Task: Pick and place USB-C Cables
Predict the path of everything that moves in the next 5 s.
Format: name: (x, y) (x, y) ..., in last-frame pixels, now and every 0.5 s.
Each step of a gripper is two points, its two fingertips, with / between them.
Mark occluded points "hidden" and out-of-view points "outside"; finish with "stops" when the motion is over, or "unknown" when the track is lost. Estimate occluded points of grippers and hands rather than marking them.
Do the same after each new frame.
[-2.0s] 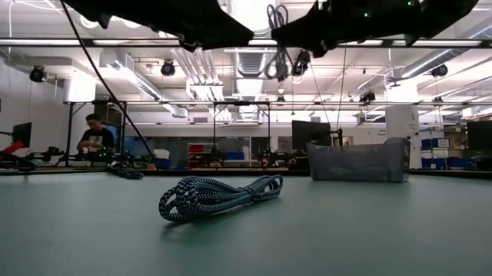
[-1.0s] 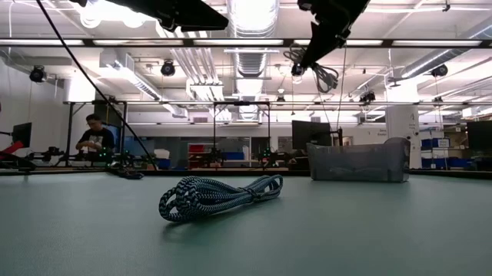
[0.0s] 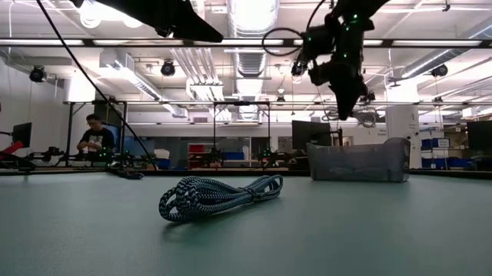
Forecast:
white coiled cable: (350, 117) (354, 140) (354, 146) (354, 153) (354, 159) (355, 165) stops
robot's right gripper: (344, 121)/(344, 121) (346, 144)/(346, 144) (349, 152)/(349, 152) (345, 156)/(345, 156) (346, 165)/(346, 165) (346, 174)/(346, 174) (341, 172)/(342, 172) (341, 165)/(342, 165) (339, 150)/(341, 150) (314, 124)/(315, 125) (295, 108)/(295, 109)

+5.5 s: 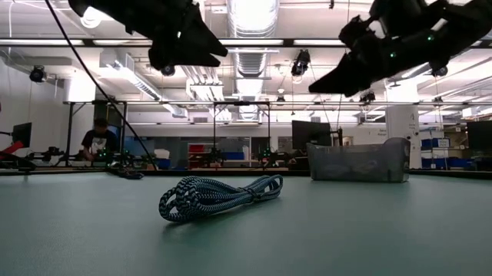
blue braided cable: (218, 197) (218, 197) (218, 197) (218, 197) (218, 197) (219, 197) (220, 198) (215, 195) (218, 175) (239, 89) (231, 29)
robot's left gripper: (217, 63)/(224, 54) (214, 89)/(223, 70) (207, 97)/(223, 72) (209, 136)/(229, 119) (216, 150)/(236, 142) (231, 144)/(252, 133) (235, 183)/(257, 179) (233, 199)/(247, 199) (239, 197)/(242, 197) (261, 86)/(262, 86) outside
robot's right gripper: (309, 86)/(309, 87) (313, 69)/(313, 70) (312, 59)/(312, 60) (310, 50)/(310, 50) (310, 51)/(310, 52) (311, 52)/(310, 53) (312, 58)/(311, 59) (312, 58)/(311, 59) (312, 58)/(311, 59) (313, 46)/(312, 47) (318, 20)/(315, 22)

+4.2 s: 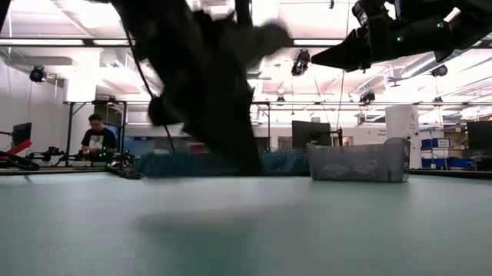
blue braided cable: (223, 163) (250, 40) (219, 21) (208, 9) (205, 4) (203, 4) (202, 5) (201, 6) (205, 12) (244, 52) (305, 91)
robot's left gripper: (247, 167)/(249, 167) (267, 38)/(268, 37) outside outside outside outside outside outside outside outside outside
robot's right gripper: (312, 57)/(311, 58) (314, 38)/(312, 40) outside/(315, 2) (287, 1)/(285, 3) (260, 3)/(258, 5) outside/(229, 7) outside outside (200, 2)/(200, 2) (233, 60)/(233, 60) (318, 113)/(318, 114)

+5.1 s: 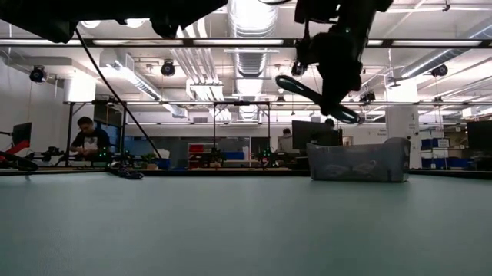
blue braided cable: (317, 99) (341, 113) (351, 137) (353, 144) (351, 148) (349, 152) (348, 153) stops
robot's left gripper: outside (226, 1)/outside (226, 1)/outside (226, 1)/outside (226, 1)/outside (226, 1)/outside (226, 1)/outside (226, 5)/outside (224, 17)/(228, 3) (222, 31)/(227, 16) (219, 36)/(227, 21)
robot's right gripper: (326, 113)/(326, 113) (353, 122)/(354, 122) (366, 146)/(366, 146) (369, 150)/(369, 150) (371, 158)/(372, 157) (367, 161)/(367, 161) (366, 161)/(367, 161) (367, 161)/(369, 159) (352, 130)/(354, 129) (300, 98)/(302, 98) (313, 106)/(314, 107)

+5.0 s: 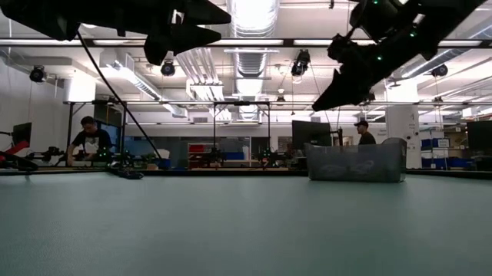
dark purple coiled cable: (125, 173) (125, 173) (125, 173) (125, 173) (125, 173) (125, 173) (124, 172) (138, 159) (193, 103) (232, 61) (254, 27)
robot's left gripper: (219, 36)/(227, 21) (218, 73)/(230, 62) (169, 129)/(180, 130) (134, 141)/(146, 146) (127, 153)/(142, 156) (120, 170)/(134, 175) (127, 173)/(131, 174) (141, 153)/(142, 153) (196, 101)/(196, 101) (234, 59)/(234, 59) (254, 21)/(254, 20)
robot's right gripper: (313, 106)/(314, 107) (315, 75)/(315, 76) (317, 75)/(316, 77) (317, 75)/(316, 77) (317, 78)/(317, 79) (318, 79)/(317, 80) (318, 81)/(318, 82) (319, 81)/(318, 83) (318, 79)/(318, 80) (311, 42)/(310, 44) (298, 23)/(297, 26)

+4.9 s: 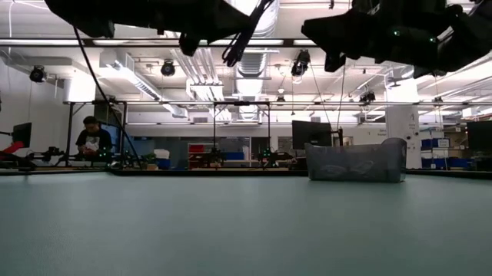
dark purple coiled cable: (250, 28) (268, 24) (287, 21) (297, 18) (297, 18) (297, 19) (298, 29) (305, 55) (318, 89) (338, 113) (357, 129)
robot's left gripper: (251, 27)/(251, 26) (266, 15)/(266, 15) (289, 10)/(289, 9) (302, 9)/(303, 8) (302, 8)/(303, 8) (301, 10)/(305, 6) (299, 21)/(307, 11) (276, 10)/(282, 0) outside outside outside
robot's right gripper: (301, 26)/(300, 29) (295, 7)/(290, 17) outside/(289, 9) outside/(290, 4) outside outside (293, 1)/(293, 1) (292, 51)/(292, 51) (308, 85)/(308, 85) (324, 120)/(324, 120) (346, 137)/(346, 137)

